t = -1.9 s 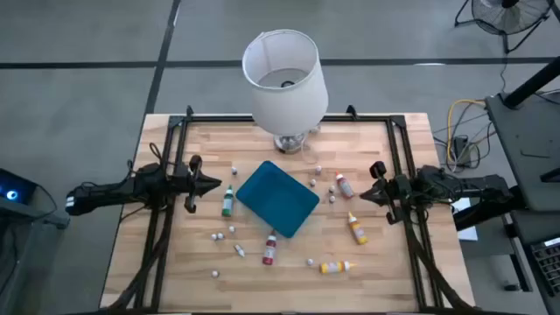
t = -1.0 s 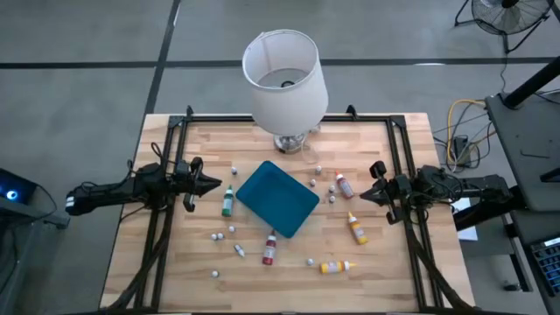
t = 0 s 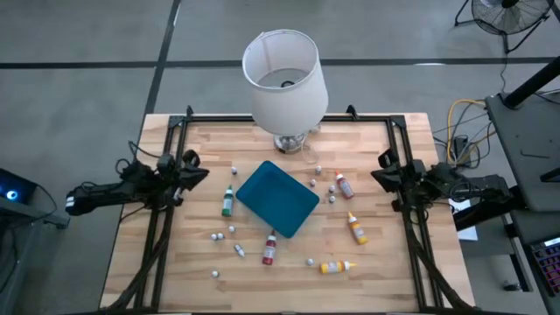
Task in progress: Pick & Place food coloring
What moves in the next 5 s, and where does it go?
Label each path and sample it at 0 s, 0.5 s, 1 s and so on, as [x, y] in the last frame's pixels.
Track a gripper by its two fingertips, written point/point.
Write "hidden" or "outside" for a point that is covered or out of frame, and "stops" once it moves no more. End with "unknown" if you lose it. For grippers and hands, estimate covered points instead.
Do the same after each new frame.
robot's left gripper: [211, 173]/[211, 173] [220, 180]/[220, 180] stops
robot's right gripper: [371, 173]/[371, 173] [357, 184]/[357, 184] [353, 188]/[353, 188] [353, 188]/[353, 188] [361, 176]/[361, 176] [393, 151]/[393, 151] [395, 134]/[395, 134] [381, 125]/[381, 125] [364, 121]/[364, 121] [339, 128]/[339, 128] [324, 145]/[324, 145]

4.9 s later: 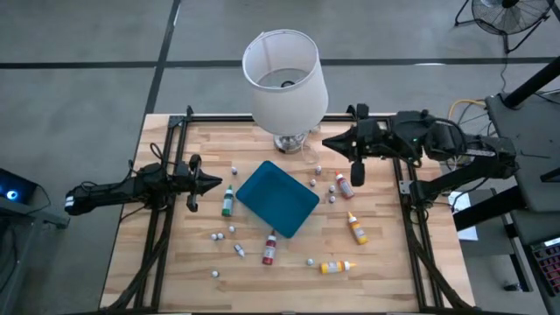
robot's right gripper: [324, 142]/[324, 142] [330, 155]/[330, 154] [326, 162]/[326, 162] [335, 175]/[335, 175] [340, 187]/[340, 185] [337, 194]/[335, 183] [336, 199]/[333, 188] [338, 206]/[335, 196] [336, 210]/[332, 200] [332, 204]/[329, 194] [334, 206]/[331, 197]

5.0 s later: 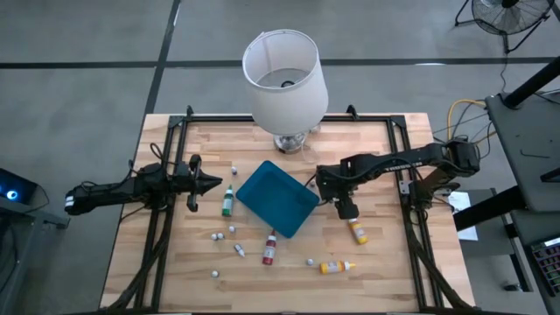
robot's right gripper: [334, 206]/[331, 197] [334, 206]/[331, 198] [330, 207]/[328, 199] [330, 206]/[328, 201] [327, 199]/[326, 196] [313, 192]/[312, 189] [296, 201]/[295, 198] [280, 209]/[279, 207] [275, 214]/[273, 212] stops

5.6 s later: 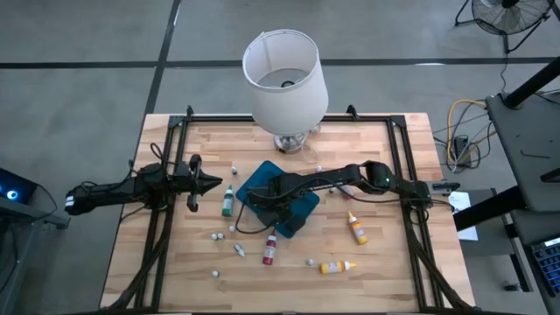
robot's right gripper: [277, 219]/[275, 216] [278, 219]/[274, 216] [276, 219]/[272, 214] [277, 214]/[273, 208] [288, 206]/[285, 200] [305, 205]/[303, 199] [323, 196]/[322, 189] [332, 192]/[330, 183] stops

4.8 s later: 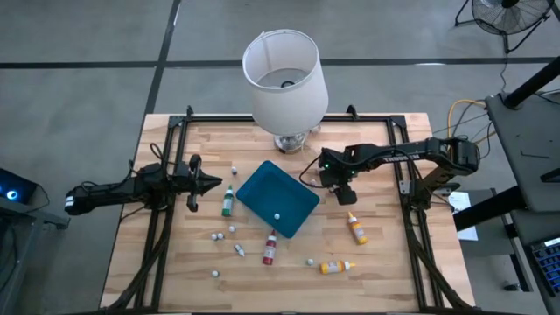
robot's right gripper: [331, 192]/[328, 181] [332, 195]/[328, 184] [330, 192]/[328, 186] [329, 190]/[329, 189] [325, 184]/[324, 182] [310, 191]/[310, 189] [297, 203]/[296, 201] [286, 218]/[284, 216] [286, 222]/[285, 220] stops

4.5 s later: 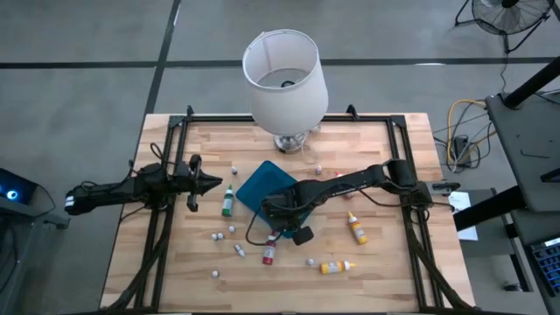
robot's right gripper: [284, 225]/[283, 223] [284, 224]/[283, 222] [284, 225]/[283, 223] [283, 225]/[282, 223] [284, 225]/[282, 222] [284, 226]/[282, 221] [285, 226]/[282, 220] [286, 223]/[282, 217] [292, 236]/[288, 229] [298, 253]/[294, 245] [310, 268]/[304, 261]

